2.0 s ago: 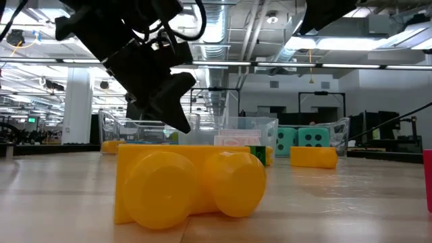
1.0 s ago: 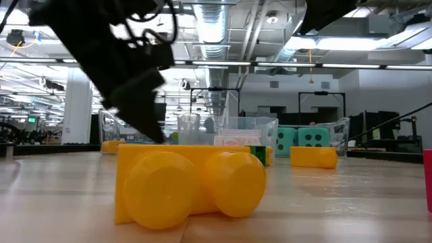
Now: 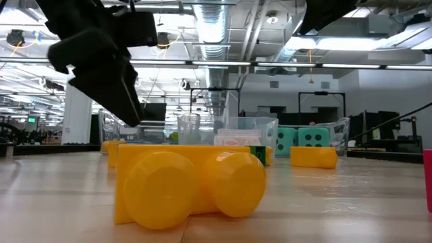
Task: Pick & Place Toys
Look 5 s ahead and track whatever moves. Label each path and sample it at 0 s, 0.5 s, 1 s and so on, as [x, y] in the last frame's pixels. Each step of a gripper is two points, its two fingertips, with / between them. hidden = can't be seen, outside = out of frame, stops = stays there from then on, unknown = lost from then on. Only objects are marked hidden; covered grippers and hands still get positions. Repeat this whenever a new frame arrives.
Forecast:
small yellow toy block: [128, 156] [128, 156] [128, 156] [132, 156] [130, 126] [142, 77] [135, 102] [130, 105] [129, 105] [128, 133] [128, 140]
robot's left gripper: [141, 121]/[135, 126] [145, 137]/[132, 144] [136, 160]/[124, 166] [134, 165]/[130, 166] [127, 133]/[126, 134] [138, 82]/[144, 83] [129, 104]/[136, 106] [124, 108]/[131, 110] [122, 108]/[130, 110] [118, 107]/[130, 110] [138, 98]/[149, 97]

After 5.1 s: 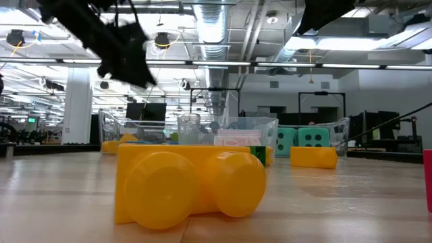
red toy block: [429, 181] [429, 181] [429, 181] [429, 181] [429, 181] [429, 181] [429, 181] [429, 181] [429, 181] [412, 162] [370, 116]
robot's left gripper: [147, 89]/[156, 86] [171, 17]/outside [172, 11]/outside outside outside outside outside outside stops
robot's right gripper: [299, 33]/[313, 29] [299, 33]/[313, 29] [300, 36]/[313, 32] [303, 40]/[300, 48] outside/[290, 8] [338, 35]/[325, 73] outside/[402, 54] outside/[427, 135] outside outside outside/[429, 162]

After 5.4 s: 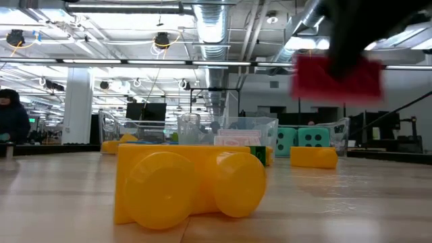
red toy block: [337, 78] [248, 4] hidden hidden [225, 0] [225, 0] [206, 23] [159, 81] [139, 109] [136, 119] [129, 133]
robot's left gripper: outside outside outside outside outside outside [202, 11]/[203, 11] [154, 76]/[158, 79] [135, 107]/[140, 106] [133, 109]/[138, 109] [129, 108]/[141, 108]
robot's right gripper: [324, 70]/[318, 71] outside outside outside outside outside outside outside [241, 5]/outside stops

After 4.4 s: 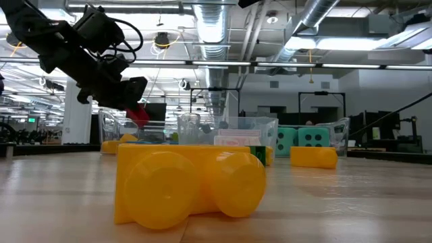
red toy block: [137, 115] [130, 132] [127, 134] [123, 136] stops
robot's left gripper: [133, 109]/[138, 109] [130, 108]/[140, 108] [129, 105]/[144, 104] [142, 82]/[153, 78] [141, 67]/[152, 61] [143, 52]/[154, 46] [143, 41]/[153, 35] stops
robot's right gripper: [241, 5]/outside [240, 5]/outside [240, 5]/outside [254, 5]/outside [282, 83]/[294, 74] [289, 112]/[300, 111] [308, 124]/[310, 123] [309, 142]/[310, 139] [311, 154]/[312, 152] stops

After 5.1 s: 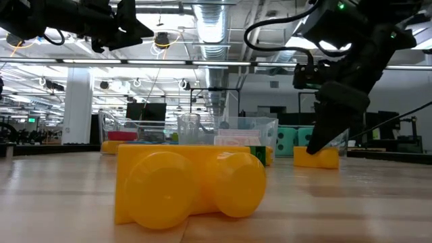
yellow single-stud toy block: [316, 157] [310, 158] [304, 158] [304, 158] [300, 158] [329, 160] [346, 162] [348, 162] [348, 162] [345, 162] [339, 162]
robot's left gripper: [143, 40]/[153, 34] [158, 21]/[161, 12] [160, 26]/[162, 16] [159, 20]/[161, 11] [159, 16]/[161, 7] [159, 16]/[162, 7] [159, 16]/[162, 7] [160, 21]/[162, 12] [160, 25]/[163, 14] [161, 29]/[163, 19] [161, 29]/[163, 19]
robot's right gripper: [309, 153]/[309, 151] [290, 116]/[288, 118] [290, 114]/[289, 115] [299, 113]/[300, 121] [311, 160]/[302, 149] [355, 153]/[330, 149] [387, 101]/[328, 104] [383, 112]/[316, 109] [381, 160]/[315, 147] [389, 175]/[321, 161] [372, 173]/[316, 162]

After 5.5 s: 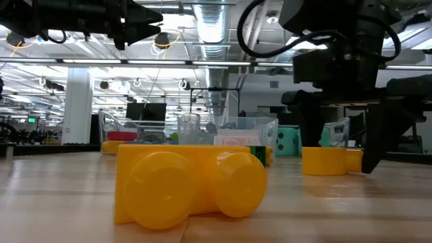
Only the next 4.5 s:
yellow single-stud toy block: [333, 161] [332, 161] [300, 145] [261, 124] [225, 25] [219, 32] [219, 32] [219, 33] [219, 35] [206, 63]
robot's left gripper: [161, 29]/[163, 19] [161, 29]/[163, 19] [161, 29]/[163, 19] [162, 36]/[163, 28] [162, 27]/[161, 16] [178, 27]/[178, 11] [207, 34]/[210, 18] [214, 38]/[220, 22] [215, 35]/[218, 26] [209, 58]/[213, 52]
robot's right gripper: [363, 172]/[307, 159] [362, 172]/[310, 160] [358, 170]/[307, 157] [280, 139]/[253, 124] [228, 49]/[230, 27] [220, 53]/[224, 30] [220, 53]/[224, 29] [220, 53]/[223, 29] [219, 53]/[222, 29] [216, 38]/[226, 14]

